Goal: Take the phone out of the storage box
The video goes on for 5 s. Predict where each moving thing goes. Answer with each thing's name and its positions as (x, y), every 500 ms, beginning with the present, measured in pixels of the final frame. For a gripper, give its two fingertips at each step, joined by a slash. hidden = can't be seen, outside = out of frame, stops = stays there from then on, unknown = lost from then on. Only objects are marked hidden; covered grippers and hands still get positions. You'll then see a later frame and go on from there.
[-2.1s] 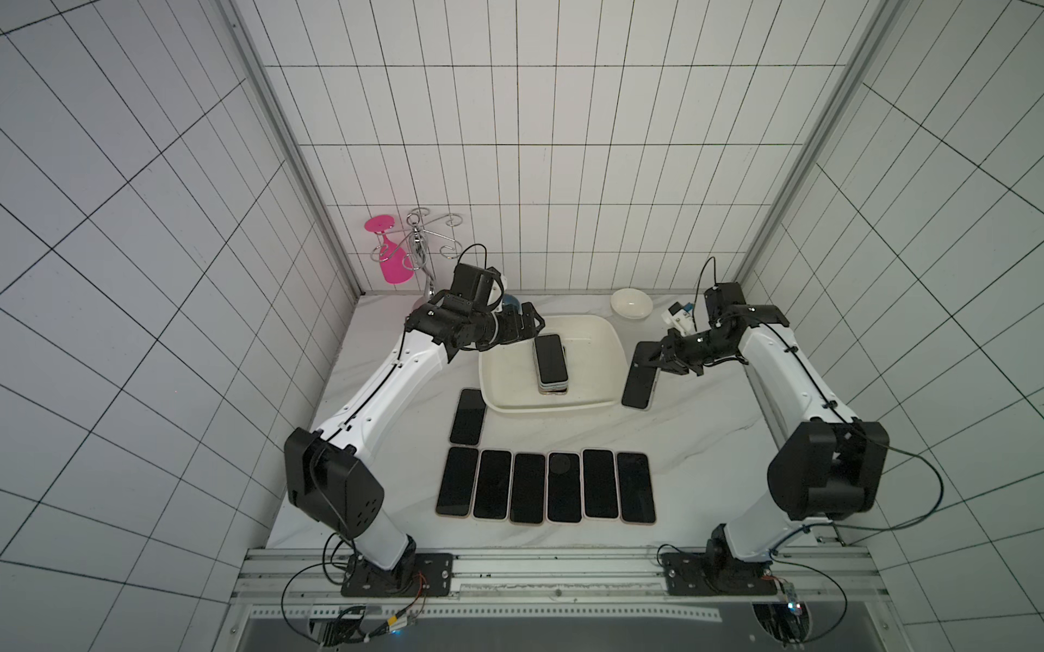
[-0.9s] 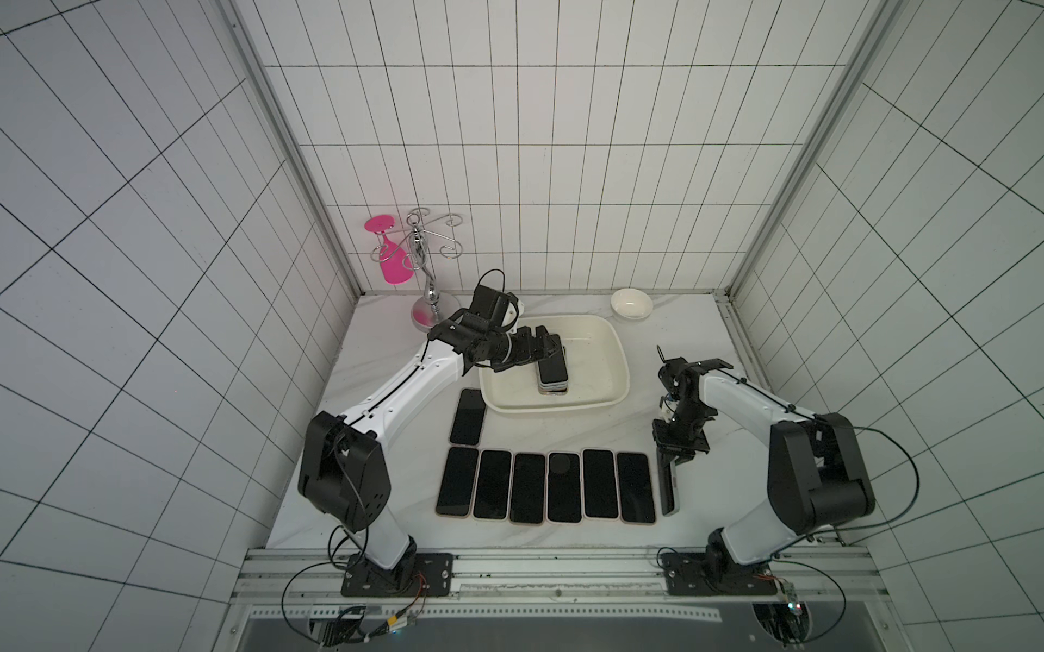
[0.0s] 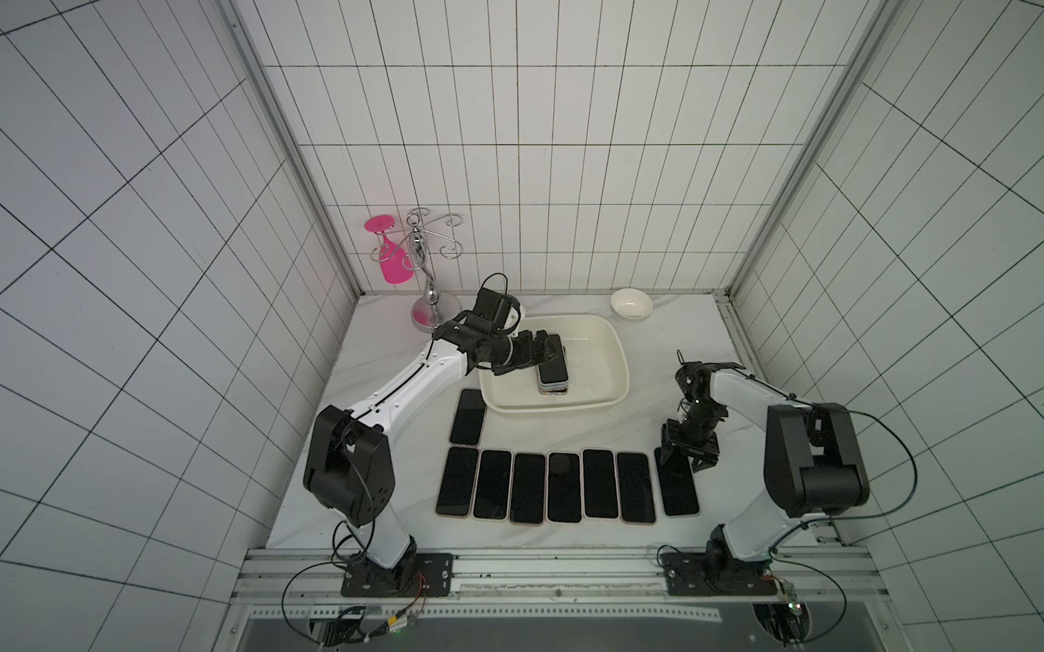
robot's right gripper: (662, 464)/(692, 473) (675, 445)/(711, 464) (668, 455)/(692, 474) (663, 457)/(685, 476) (660, 457)/(684, 478) (667, 403)/(700, 425) (658, 390)/(692, 406) (654, 387)/(686, 402) (627, 353)/(653, 368) (600, 341)/(622, 355) (604, 347)/(628, 360)

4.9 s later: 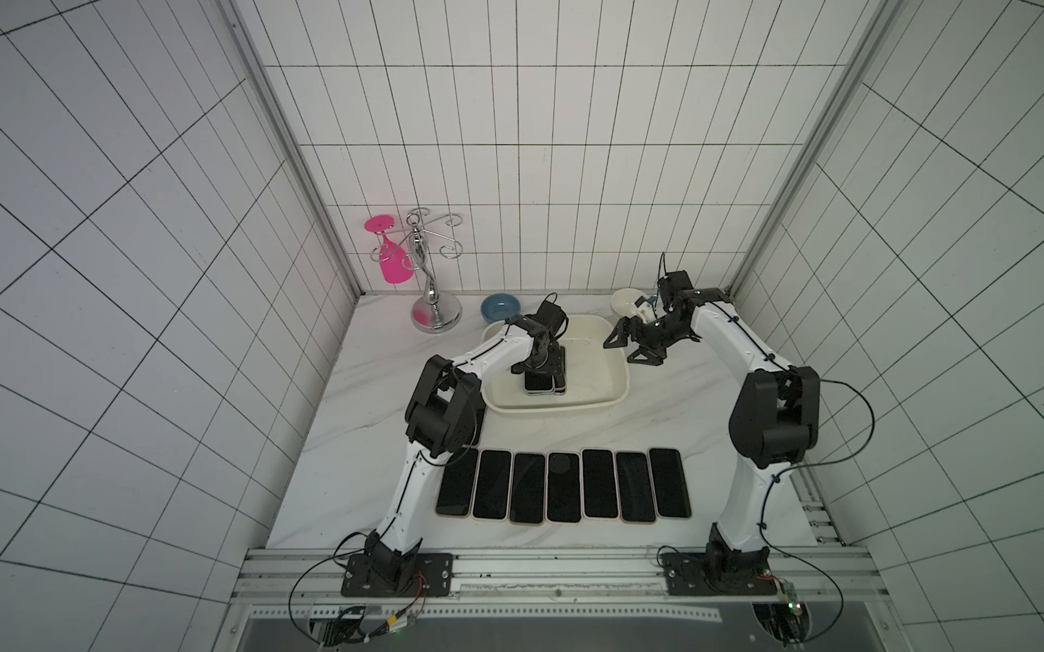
black smartphone: (538, 365) (537, 367) (533, 368) (532, 363) (550, 373) (550, 374) (551, 376) (561, 378) (607, 393) (662, 411) (659, 407)
robot's left gripper: (525, 369)/(554, 370) (524, 366)/(553, 366) (520, 369)/(548, 368) (520, 359)/(549, 358) (539, 369)/(568, 371) (540, 370)/(570, 373) (540, 372)/(570, 375) (542, 370)/(577, 373) (525, 326)/(561, 322) (513, 335)/(548, 330) (511, 335)/(546, 329)
robot's right gripper: (604, 346)/(627, 360) (605, 355)/(628, 368) (605, 357)/(628, 371) (603, 348)/(626, 362) (575, 330)/(588, 347) (560, 333)/(572, 348) (556, 356)/(566, 368) (566, 364)/(568, 367) (659, 371)/(663, 373) (672, 400)/(677, 402) (664, 394)/(669, 395)

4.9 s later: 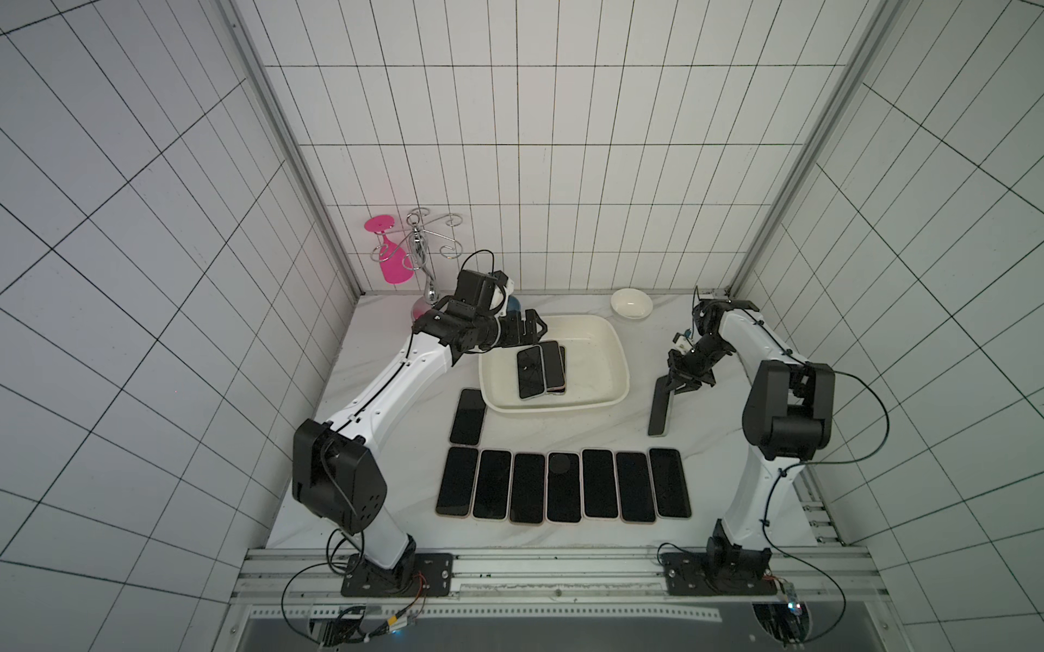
robot's left gripper: (511, 334)/(546, 329) (511, 341)/(546, 335) (508, 346)/(543, 340) (505, 351)/(540, 345) (504, 356)/(538, 349) (503, 355)/(537, 349) (502, 358)/(536, 351) (501, 359)/(536, 351) (509, 362)/(546, 361) (514, 371)/(548, 367) (517, 367)/(549, 361)
robot's right gripper: (666, 392)/(670, 394) (669, 398)/(681, 403) (674, 374)/(689, 381) (663, 382)/(679, 388) (651, 389)/(666, 395) (666, 394)/(680, 404) (672, 421)/(677, 426) (683, 420)/(687, 424) (664, 359)/(683, 373) (653, 362)/(674, 374) (650, 357)/(671, 367)

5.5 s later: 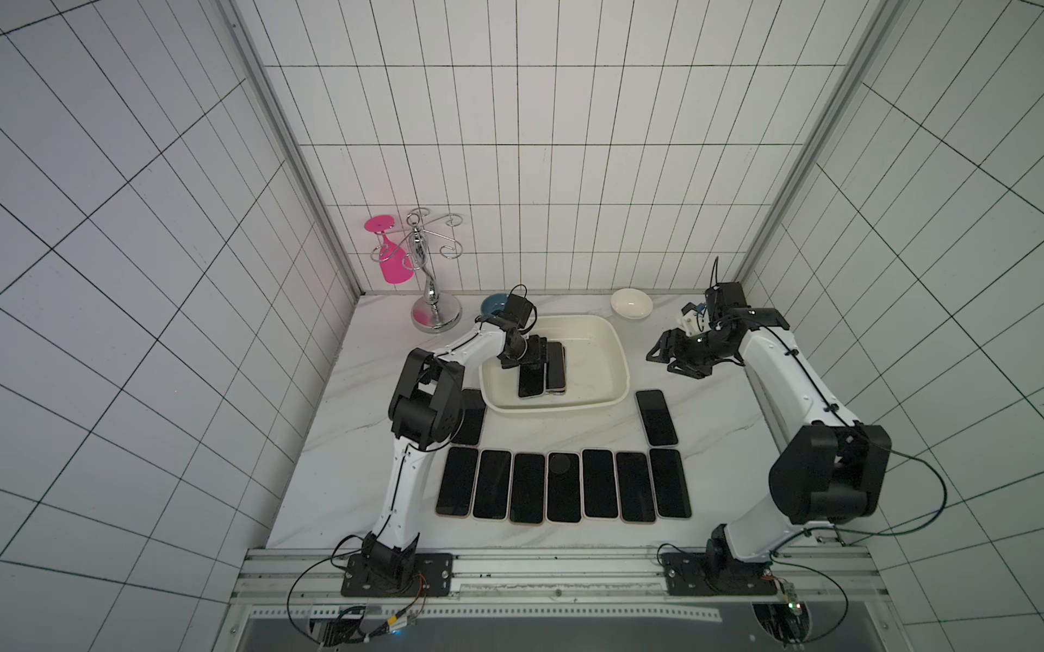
black smartphone: (530, 372) (529, 373) (527, 375) (525, 366) (526, 364) (527, 363) (526, 363) (524, 363) (524, 365) (524, 367) (649, 360)
robot's left gripper: (522, 364)/(549, 360) (521, 366)/(547, 364) (517, 369)/(544, 368) (515, 355)/(543, 354) (519, 347)/(548, 345) (519, 348)/(547, 346) (518, 348)/(547, 346) (515, 348)/(543, 347) (514, 351)/(543, 349) (511, 353)/(545, 347) (505, 308)/(538, 295)
robot's right gripper: (646, 358)/(667, 369) (644, 359)/(663, 369) (623, 343)/(638, 355) (590, 352)/(603, 363) (551, 361)/(562, 369) (538, 366)/(549, 374) (548, 356)/(559, 364) (530, 364)/(540, 372) (525, 367)/(532, 373) (527, 367)/(529, 369) (648, 364)/(651, 367)

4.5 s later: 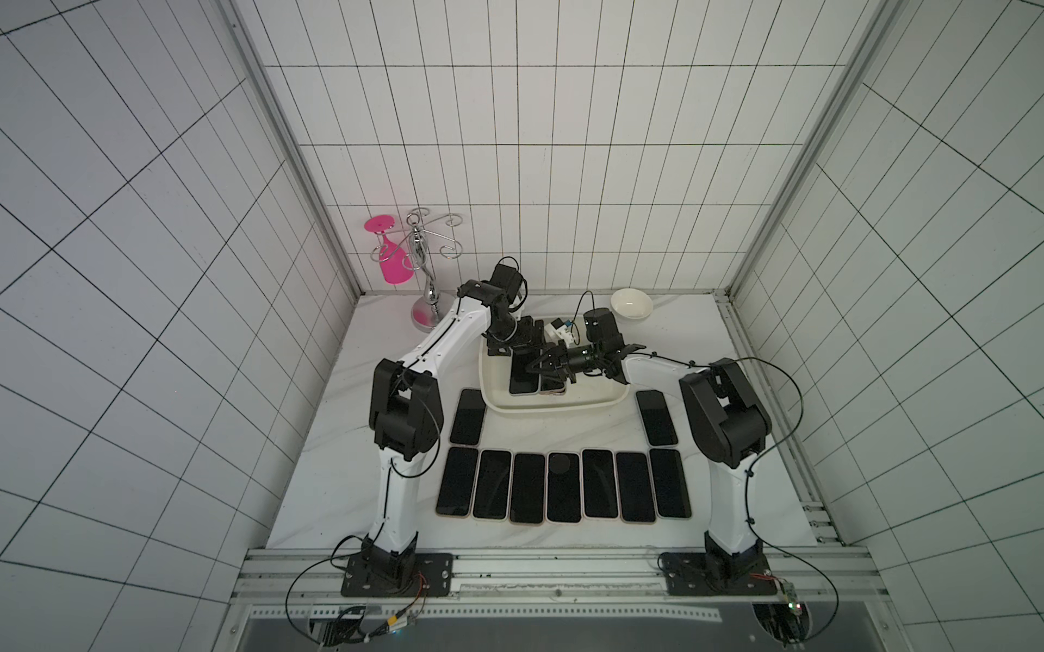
black smartphone: (524, 367) (649, 360) (698, 399) (685, 404) (687, 404) (692, 406) (692, 409) stops
robot's left gripper: (511, 353)/(545, 347) (505, 308)/(538, 295) (517, 342)/(550, 331) (517, 337)/(549, 327) (513, 340)/(544, 330) (511, 347)/(543, 337) (508, 348)/(540, 338) (506, 355)/(538, 344) stops
robot's right gripper: (527, 367)/(529, 369) (648, 364)/(651, 367) (698, 402)/(702, 404) (686, 406)/(691, 407) (681, 406)/(693, 408) (691, 412)/(708, 418) (698, 406)/(715, 415) (689, 389)/(704, 398) (681, 388)/(696, 395) (681, 390)/(696, 395) (676, 357)/(692, 361)

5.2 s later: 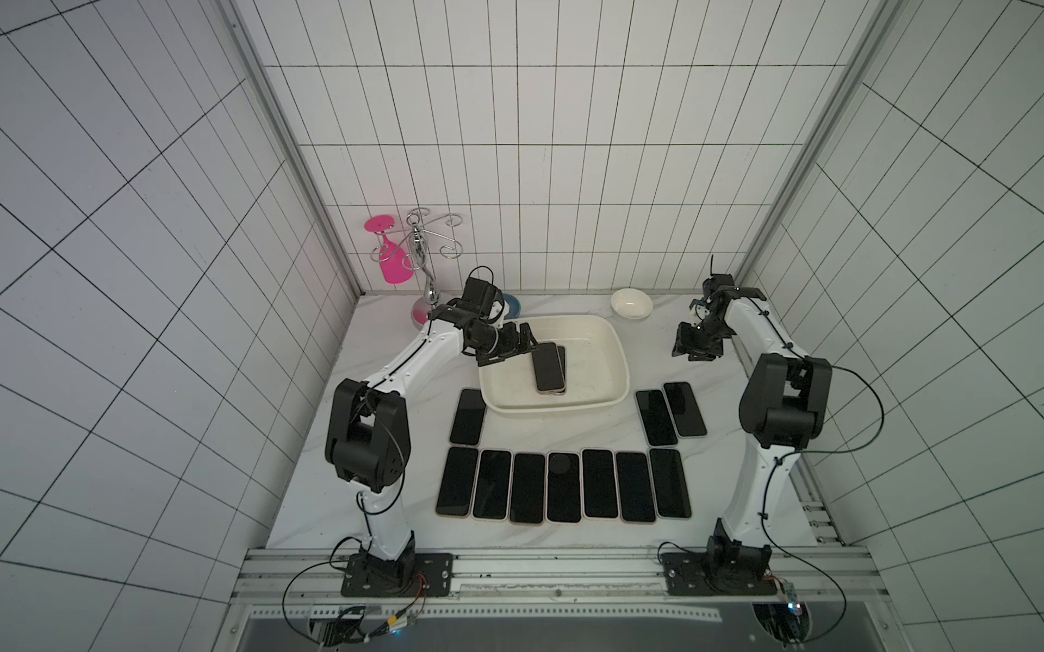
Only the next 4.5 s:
black smartphone with pink edge: (546, 367) (546, 367) (546, 367) (545, 364) (544, 361) (543, 359) (543, 338) (538, 344) (540, 346) (536, 355)
robot's left gripper: (506, 358)/(538, 348) (528, 350)/(562, 346) (532, 357)/(566, 356) (532, 365)/(567, 366) (535, 369)/(562, 370) (532, 360)/(560, 359) (531, 336)/(560, 334) (526, 344)/(555, 341) stops
robot's right gripper: (673, 354)/(690, 358) (663, 347)/(680, 352) (661, 347)/(678, 351) (660, 351)/(677, 355) (659, 352)/(675, 356) (634, 339)/(646, 347) (568, 345)/(576, 355) (553, 343)/(560, 353) (544, 353)/(551, 361) (555, 359)/(562, 368)

